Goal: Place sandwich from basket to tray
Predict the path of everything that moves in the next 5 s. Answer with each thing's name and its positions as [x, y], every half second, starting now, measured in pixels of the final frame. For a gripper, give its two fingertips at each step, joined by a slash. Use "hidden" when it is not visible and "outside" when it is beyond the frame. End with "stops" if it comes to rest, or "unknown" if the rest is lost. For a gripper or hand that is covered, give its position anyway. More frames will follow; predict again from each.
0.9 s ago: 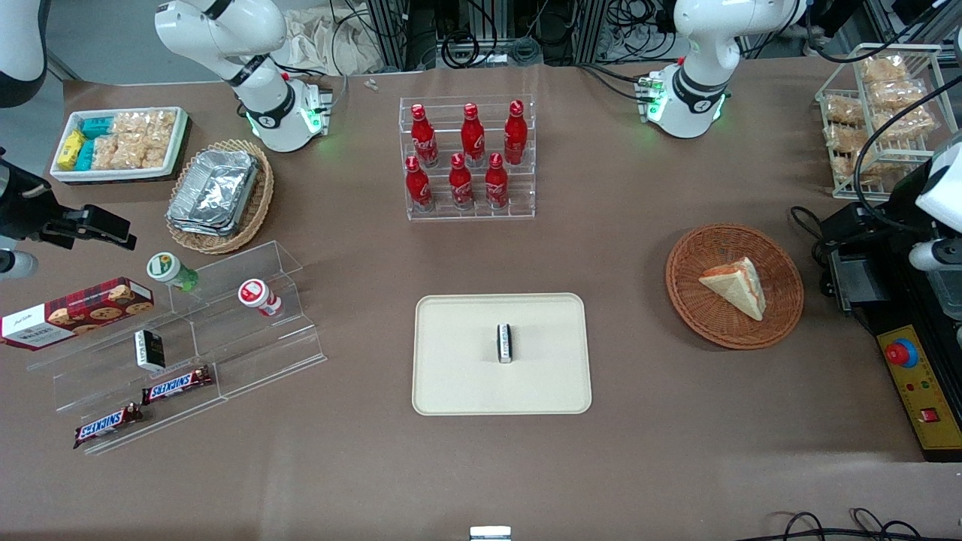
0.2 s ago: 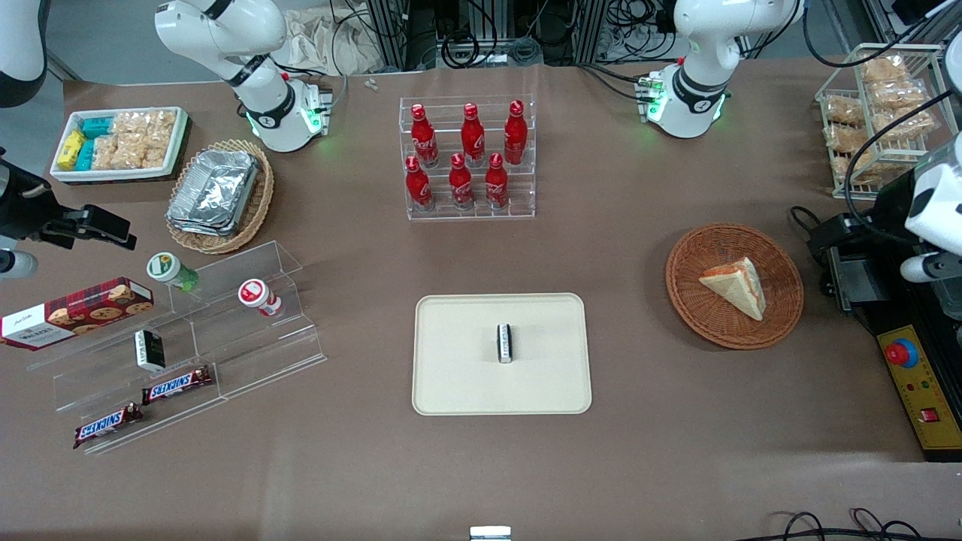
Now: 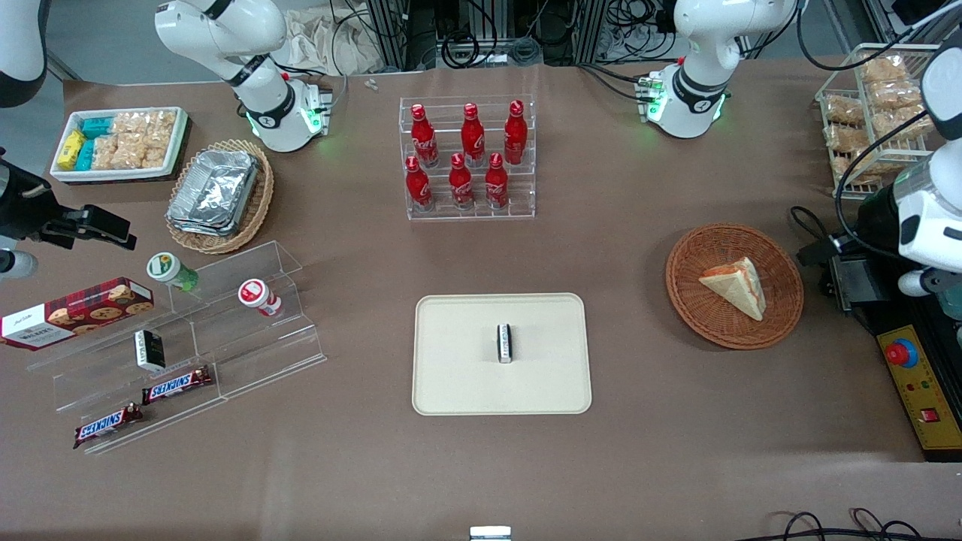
triangular sandwich: [737, 287] [737, 287] [737, 287] [737, 287] [737, 287] [737, 287] [737, 288] [757, 287] [769, 289] [680, 319] [607, 346]
gripper: [802, 262]/[849, 240] [767, 279]/[799, 249] [753, 280]/[776, 248] [739, 288]/[760, 257] [740, 291]/[758, 261] [734, 293]/[752, 263] [733, 290]/[742, 275] [751, 285]/[755, 277] [778, 279]/[784, 271] [666, 304]/[676, 299] [590, 336]/[599, 334]

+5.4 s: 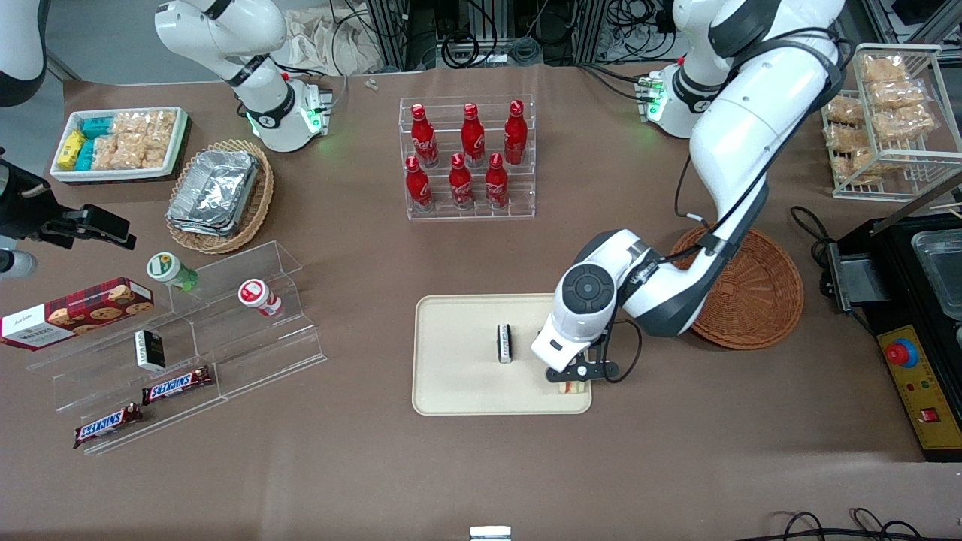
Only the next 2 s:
gripper: [566, 347]/[574, 346] [566, 349]/[574, 349] [555, 352]/[583, 348] [581, 348]/[625, 339] [662, 316]/[716, 311]

